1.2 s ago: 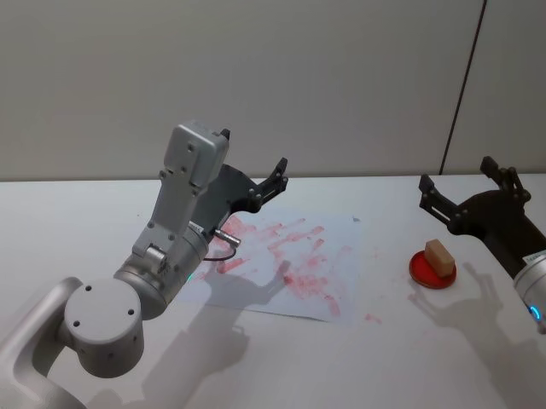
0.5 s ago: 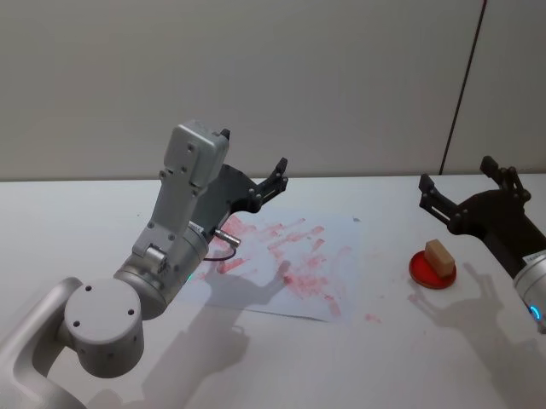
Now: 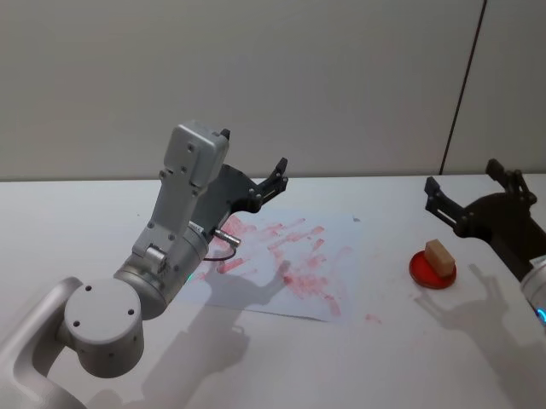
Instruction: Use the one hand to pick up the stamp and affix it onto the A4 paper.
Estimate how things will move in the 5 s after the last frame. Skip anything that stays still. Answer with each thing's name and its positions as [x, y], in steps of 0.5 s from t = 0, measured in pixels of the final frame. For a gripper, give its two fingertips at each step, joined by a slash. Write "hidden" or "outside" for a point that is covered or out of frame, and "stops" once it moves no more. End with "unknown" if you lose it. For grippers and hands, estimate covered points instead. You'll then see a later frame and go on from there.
wooden block stamp: [439, 258] [439, 258] [439, 258] [439, 258] [439, 258] [438, 258] [431, 255] [408, 236] [358, 223] [337, 240] [316, 258]
robot's right gripper: [429, 185]/[486, 168] [455, 217]/[512, 200] [446, 245]/[500, 227] [428, 257]/[477, 239] [412, 262]/[457, 245] [415, 260]/[441, 250] [421, 258]/[432, 254] [399, 231]/[410, 227] [339, 220]/[350, 215] [312, 246]/[322, 240] [301, 261]/[310, 255]

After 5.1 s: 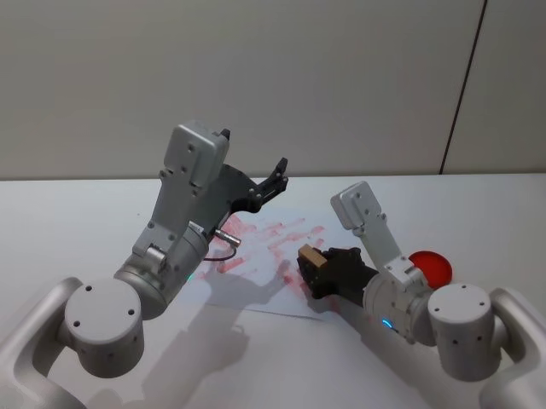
wooden block stamp: [312, 262] [317, 266] [322, 260] [344, 221] [416, 212] [445, 232] [446, 247] [442, 254] [439, 259] stops
robot's right gripper: [301, 263]/[310, 257] [308, 272]/[317, 266] [310, 270]/[320, 265] [328, 214]/[338, 210] [405, 211]/[416, 208] [436, 233]/[447, 230] [433, 248]/[444, 245] [427, 254]/[442, 249] [415, 259]/[450, 246] [410, 261]/[455, 245] [410, 250]/[457, 233]

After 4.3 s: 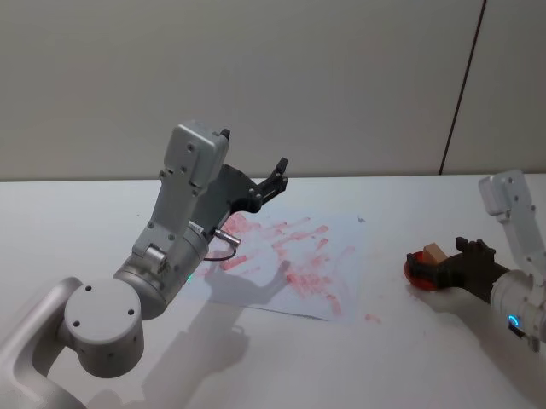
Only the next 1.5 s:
robot's right gripper: [410, 261]/[455, 245] [410, 259]/[455, 242] [412, 230]/[461, 212] [420, 192]/[475, 174]

